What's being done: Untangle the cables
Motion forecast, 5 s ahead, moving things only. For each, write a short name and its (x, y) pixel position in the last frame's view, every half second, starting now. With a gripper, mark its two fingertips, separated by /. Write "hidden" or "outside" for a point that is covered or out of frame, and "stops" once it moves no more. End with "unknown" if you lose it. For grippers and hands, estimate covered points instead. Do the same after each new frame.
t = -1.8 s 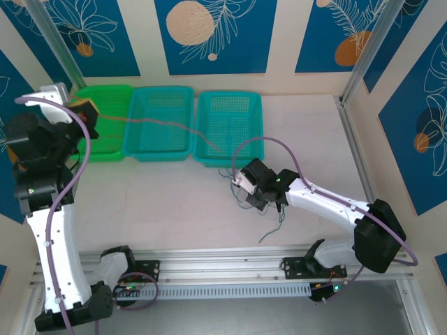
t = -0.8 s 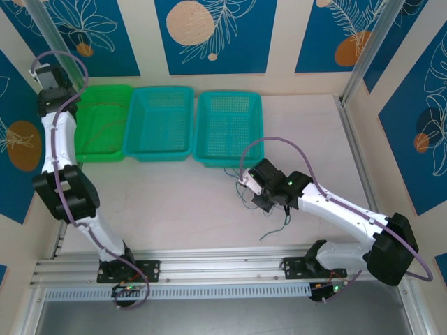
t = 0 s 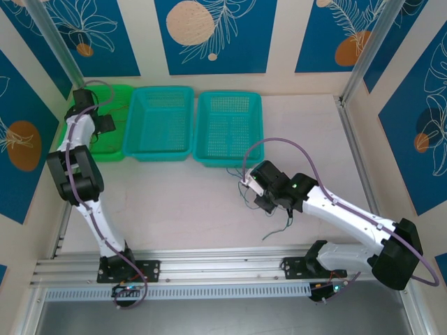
green cable: (256, 193) (252, 193) (239, 195) (227, 196) (224, 194) (220, 188) (221, 191) (239, 190) (246, 197) (241, 207) (240, 205)
green cable: (277, 211) (273, 210) (257, 213) (244, 215) (240, 214) (232, 211) (243, 216) (251, 217) (263, 222) (274, 227) (273, 226)
long blue cable: (258, 200) (256, 199) (242, 202) (230, 205) (228, 204) (231, 200) (238, 200) (251, 201) (262, 208) (266, 215) (264, 213)
short blue cable: (251, 190) (249, 188) (235, 192) (223, 195) (221, 194) (225, 191) (230, 191) (246, 194) (257, 203) (259, 213) (257, 210)
robot's left gripper: (84, 133)/(107, 127) (81, 94)/(104, 85) (189, 151)/(201, 153) (210, 179)/(217, 181) (214, 182)/(214, 182) (201, 181)/(201, 181) (195, 185)/(195, 185) (176, 180)/(176, 180) (170, 175)/(170, 175) (191, 185)/(202, 189) (211, 204)/(221, 211)
robot's right gripper: (263, 194)/(264, 193) (260, 193)/(260, 193) (237, 195)/(237, 195) (229, 198)/(229, 198) (228, 197)/(229, 196) (228, 193)/(231, 192) (244, 203)/(247, 202) (237, 192)/(241, 192) (260, 212)/(273, 212) (251, 205)/(259, 204) (249, 204)/(256, 202)

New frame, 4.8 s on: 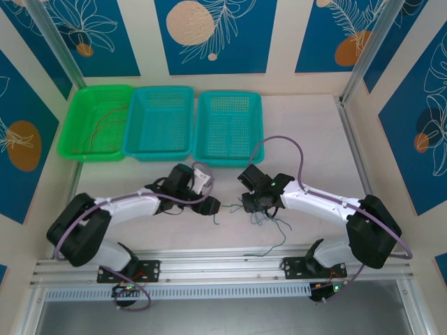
green cable: (241, 207) (238, 203) (236, 200) (234, 197) (232, 196) (231, 195) (231, 196) (232, 197) (222, 194) (212, 186) (212, 190)
green cable: (273, 227) (272, 225) (271, 224) (269, 223) (267, 222) (265, 221) (265, 222) (265, 223) (243, 222) (227, 205) (213, 214)
long blue cable: (265, 214) (262, 211) (259, 208) (256, 206) (253, 206) (249, 206) (249, 207) (250, 208) (247, 209) (252, 202) (247, 214)
short blue cable: (258, 212) (255, 207) (251, 202) (248, 198) (246, 199) (244, 199) (244, 201) (244, 203) (244, 207) (247, 200) (241, 212)
robot's left gripper: (208, 200)/(220, 207) (216, 204)/(221, 209) (211, 206)/(211, 206) (210, 199)/(210, 199) (202, 198)/(202, 198) (206, 194)/(206, 194) (207, 192)/(207, 192) (207, 191)/(207, 191) (190, 182)/(190, 182) (159, 178)/(159, 178) (173, 180)/(173, 180)
robot's right gripper: (249, 204)/(256, 202) (250, 204)/(257, 202) (256, 198)/(271, 196) (245, 189)/(266, 191) (285, 173)/(289, 178) (243, 182)/(258, 187) (229, 187)/(246, 191) (223, 190)/(240, 193) (250, 201)/(261, 203) (265, 199)/(281, 201) (227, 201)/(247, 192)

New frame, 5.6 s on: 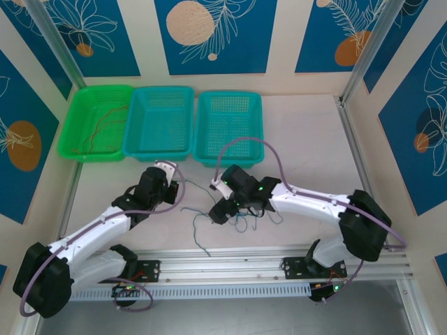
green cable: (211, 195) (201, 192) (204, 191) (208, 190) (204, 187) (201, 185) (190, 173) (162, 130) (160, 116) (158, 122) (160, 122)
green cable: (210, 218) (210, 215) (218, 206) (221, 206) (220, 205) (220, 204) (220, 204) (222, 205) (221, 203) (218, 200) (215, 196)
long blue cable: (249, 218) (253, 216) (259, 221) (264, 224) (266, 223) (267, 221) (269, 222) (269, 225) (267, 225) (262, 226) (255, 225)
short blue cable: (240, 216) (241, 213) (245, 212) (247, 213) (246, 212) (244, 210) (243, 210) (243, 210) (243, 209) (239, 206) (232, 201)
robot's left gripper: (172, 181)/(172, 181) (153, 173)/(153, 173) (120, 173)/(120, 173) (181, 179)/(192, 187) (195, 185)/(202, 198) (192, 193)/(192, 193) (162, 175)/(162, 175) (124, 144)/(124, 144) (143, 116)/(144, 116) (145, 116)/(163, 114) (188, 192)/(202, 195)
robot's right gripper: (214, 214)/(229, 197) (224, 212)/(228, 208) (239, 211)/(242, 208) (239, 212)/(242, 209) (240, 212)/(243, 209) (243, 211)/(247, 207) (246, 215)/(249, 212) (249, 214)/(249, 213) (248, 212)/(248, 212) (243, 211)/(244, 211) (236, 207)/(237, 207)

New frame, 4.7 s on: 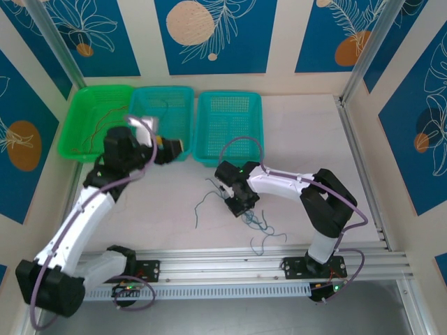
green cable: (217, 199) (214, 193) (205, 195) (188, 184) (173, 177) (164, 166) (160, 141) (155, 116) (158, 110) (168, 121) (174, 128)
long blue cable: (259, 225) (251, 225) (244, 225) (234, 210) (233, 203) (246, 207) (257, 212) (269, 217) (274, 220) (273, 219) (266, 218)
short blue cable: (237, 204) (229, 200) (225, 202) (221, 199) (224, 198) (234, 200) (242, 201) (250, 202) (252, 204) (251, 203) (245, 202)
robot's left gripper: (165, 139)/(181, 141) (196, 196)/(208, 199) (192, 192)/(192, 192) (156, 178)/(156, 178) (135, 167)/(135, 167) (111, 162)/(111, 162) (137, 158)/(137, 158) (126, 107)/(127, 107) (113, 96)/(113, 96) (139, 110)/(142, 108) (124, 121)/(148, 117)
robot's right gripper: (240, 210)/(241, 210) (235, 206)/(235, 206) (229, 209)/(231, 208) (229, 209)/(233, 208) (241, 210)/(244, 209) (261, 214)/(261, 214) (276, 221)/(277, 221) (274, 219)/(274, 219) (271, 219)/(272, 219) (269, 217)/(270, 217) (268, 216)/(268, 216)

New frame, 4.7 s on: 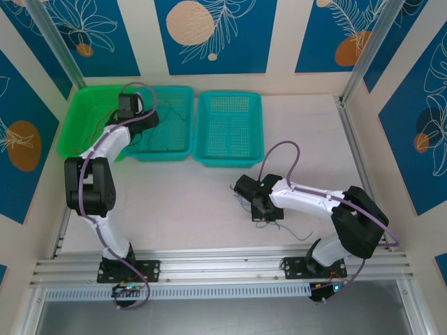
green cable: (173, 126) (174, 130) (174, 134) stops
long blue cable: (272, 218) (262, 217) (253, 215) (233, 210) (223, 209) (223, 202) (231, 194) (263, 188) (268, 186) (255, 186) (249, 180)
short blue cable: (250, 202) (241, 201) (232, 200) (217, 200) (211, 204) (208, 206) (214, 205) (252, 196) (252, 194) (228, 197) (214, 198)
robot's left gripper: (142, 121)/(153, 117) (113, 112)/(140, 108) (169, 137)/(186, 140) (190, 188)/(200, 193) (209, 196)/(213, 205) (210, 190)/(210, 190) (204, 191)/(204, 191) (189, 191)/(196, 196) (205, 180)/(216, 194) (239, 158)/(248, 177) (229, 183)/(234, 189)
robot's right gripper: (269, 216)/(269, 216) (267, 215)/(267, 215) (253, 213)/(253, 213) (228, 208)/(228, 208) (220, 207)/(220, 207) (244, 189)/(245, 189) (266, 193)/(266, 193) (292, 159)/(292, 159) (269, 138)/(269, 138) (249, 138)/(249, 138) (284, 115)/(284, 115)

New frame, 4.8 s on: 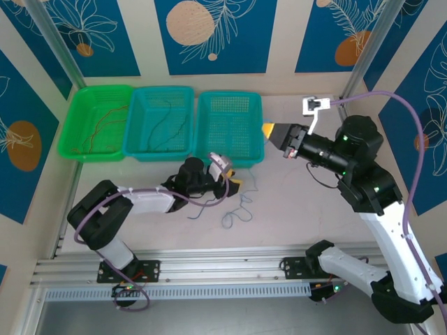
long blue cable: (247, 187) (254, 169) (261, 151) (266, 132) (268, 110) (270, 89) (284, 88) (280, 116) (290, 128) (278, 108) (255, 145)
robot's left gripper: (235, 173)/(242, 182) (227, 182)/(235, 193) (252, 158)/(260, 177) (255, 174)/(259, 179) (235, 191)/(241, 197) (228, 175)/(239, 189) (218, 160)/(230, 174) (265, 158)/(270, 179) (279, 207)/(279, 208) (253, 217)/(253, 225) (218, 187)/(225, 207)
robot's right gripper: (265, 125)/(265, 125) (289, 112)/(289, 112) (282, 102)/(282, 102) (305, 61)/(305, 61) (329, 9)/(329, 9) outside outside outside outside outside (242, 102)/(243, 102)

